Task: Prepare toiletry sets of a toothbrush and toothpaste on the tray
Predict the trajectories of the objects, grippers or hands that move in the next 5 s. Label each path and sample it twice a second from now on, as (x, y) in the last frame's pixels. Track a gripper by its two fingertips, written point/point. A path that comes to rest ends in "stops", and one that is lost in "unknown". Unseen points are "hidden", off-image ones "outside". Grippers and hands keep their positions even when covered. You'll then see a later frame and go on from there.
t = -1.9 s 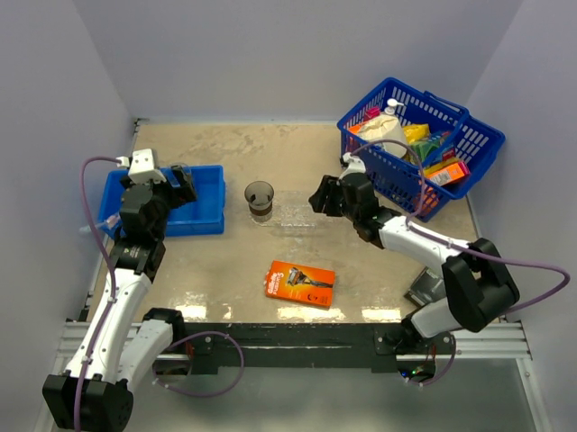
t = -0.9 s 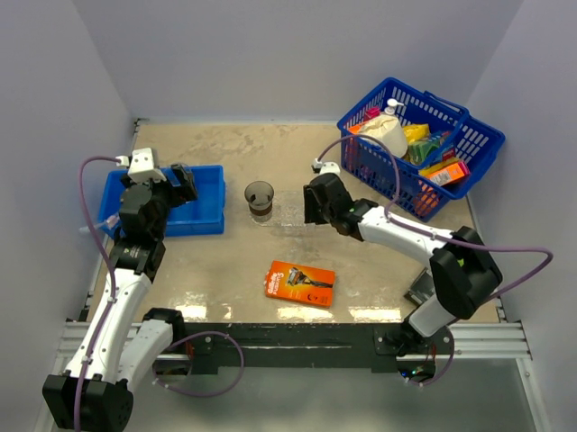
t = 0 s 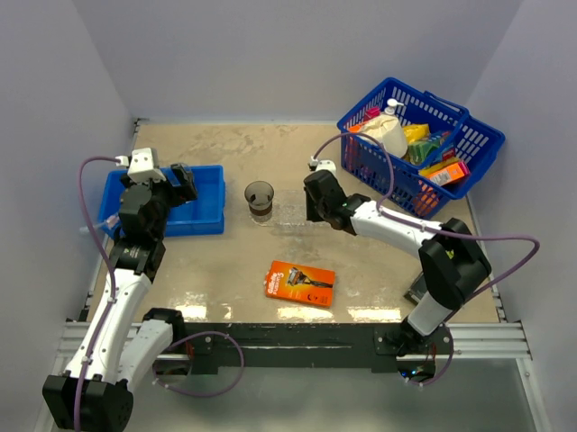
robot's left gripper: (158, 177)/(190, 172) (158, 177)/(190, 172) (158, 177)/(190, 172) (161, 176)/(193, 172) (162, 176)/(194, 172) (162, 176)/(194, 172) (163, 176)/(195, 172) (163, 176)/(195, 172) (163, 176)/(195, 172) (173, 179)/(204, 176) (174, 184)/(204, 180)
robot's right gripper: (309, 210)/(314, 210) (309, 208)/(311, 208) (308, 208)/(310, 207) (309, 206)/(311, 206) (310, 205)/(312, 205) (309, 204)/(311, 204) (306, 203)/(312, 204) (305, 203)/(314, 204) (304, 203)/(315, 203) (313, 186)/(327, 187) (346, 184)/(359, 187)

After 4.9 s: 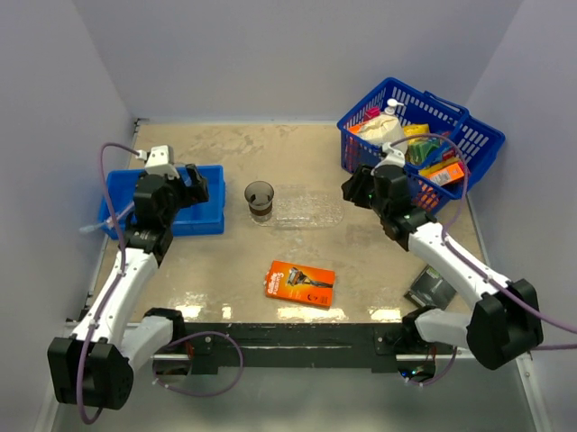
clear cup with brown band: (181, 184) (181, 184) (181, 184) (181, 184) (181, 184) (180, 186) (176, 186) (175, 182) (187, 180) (202, 180) (207, 182)
robot's left gripper: (175, 183)/(205, 179) (164, 189)/(193, 182) (150, 181)/(172, 173) (158, 183)/(172, 179) (166, 183)/(172, 181) (165, 182)/(166, 182) (162, 186)/(164, 185) (157, 179)/(158, 179) (176, 176)/(177, 176) (187, 175)/(189, 175) (193, 177)/(195, 177)
robot's right gripper: (342, 185)/(355, 188) (353, 183)/(369, 183) (359, 189)/(376, 187) (358, 194)/(374, 192) (355, 199)/(370, 197) (353, 200)/(368, 198) (351, 201)/(366, 199) (345, 192)/(359, 191) (278, 185)/(293, 182) (231, 177)/(247, 173) (215, 174)/(230, 171)

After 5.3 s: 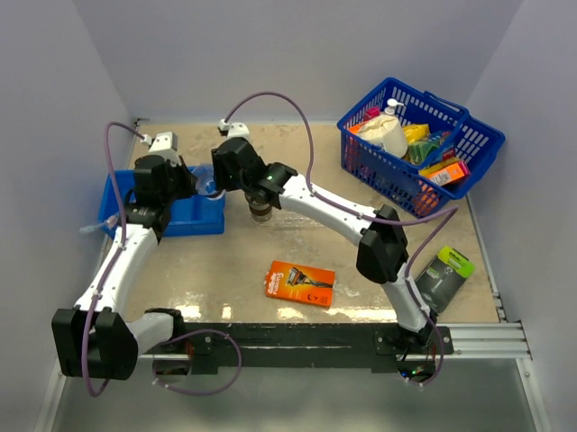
clear cup with brown band: (207, 182) (210, 181) (211, 184) (246, 169) (317, 160) (337, 190) (329, 200) stops
robot's left gripper: (194, 177)/(195, 177) (198, 174)/(200, 174) (189, 165)/(208, 164) (174, 159)/(201, 157) (197, 158)/(221, 162) (217, 163)/(238, 171) (218, 164)/(239, 172) stops
robot's right gripper: (215, 177)/(227, 175) (222, 174)/(222, 174) (224, 181)/(224, 181) (245, 157)/(246, 156) (332, 153)/(332, 153) (349, 182)/(349, 182) (337, 190)/(337, 190) (342, 192)/(342, 192) (336, 190)/(336, 190) (333, 189)/(336, 188) (329, 187)/(337, 182)

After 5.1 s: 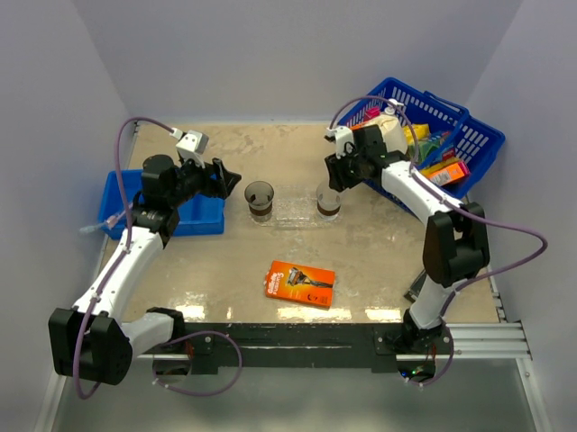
robot's left gripper: (219, 168)/(240, 176) (219, 168)/(240, 176) (219, 168)/(240, 176) (219, 168)/(240, 176) (219, 168)/(240, 176) (219, 168)/(240, 176) (220, 168)/(241, 176) (218, 168)/(240, 176) (215, 168)/(238, 175) (208, 173)/(233, 179) (158, 174)/(179, 173)
robot's right gripper: (331, 185)/(340, 180) (336, 187)/(347, 183) (340, 194)/(349, 193) (343, 194)/(344, 194) (342, 194)/(343, 194) (340, 194)/(340, 194) (338, 193)/(340, 193) (334, 192)/(345, 192) (331, 182)/(348, 182) (338, 177)/(355, 176) (348, 174)/(367, 171)

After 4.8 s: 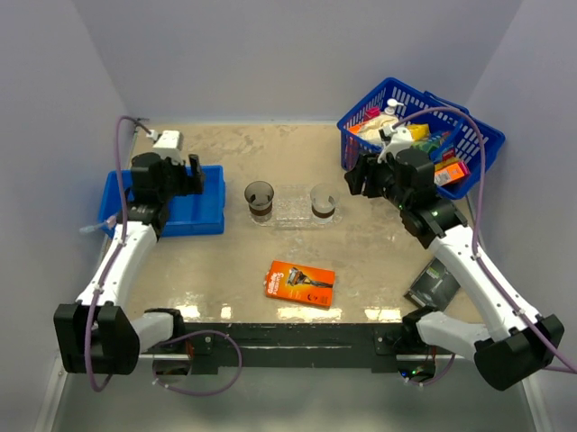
robot's left gripper: (178, 173)/(203, 174) (140, 188)/(152, 185) (151, 188)/(160, 186) (153, 193)/(162, 191) (154, 193)/(163, 191) (159, 190)/(160, 190) (160, 187)/(161, 186) (158, 183)/(158, 182) (153, 191)/(162, 188) (157, 189)/(165, 186) (161, 187)/(164, 185)
robot's right gripper: (346, 175)/(365, 172) (348, 176)/(368, 172) (344, 179)/(364, 173) (343, 182)/(361, 176) (339, 182)/(357, 177) (338, 182)/(356, 177) stops

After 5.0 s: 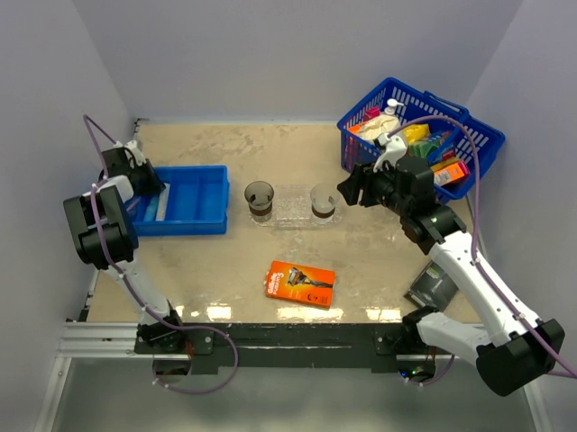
white toothpaste tube with orange cap: (162, 204) (165, 202) (161, 197) (153, 188) (167, 176) (204, 176) (236, 188) (247, 196) (249, 198) (252, 200) (282, 190)
robot's left gripper: (162, 187)/(165, 185) (167, 184)/(167, 184) (159, 175)/(159, 175) (153, 169)/(153, 169) (153, 151)/(153, 151) (196, 142)/(196, 142) (249, 168)/(249, 168) (260, 177)/(260, 177) (261, 179)/(261, 179) (261, 181)/(261, 181) (238, 156)/(255, 177)
robot's right gripper: (339, 185)/(356, 182) (338, 185)/(355, 182) (338, 185)/(355, 182) (339, 187)/(355, 183) (343, 185)/(359, 181) (307, 184)/(320, 175) (268, 188)/(281, 176) (265, 186)/(273, 176) (266, 188)/(269, 183) (266, 188)/(266, 188) (289, 183)/(289, 183)

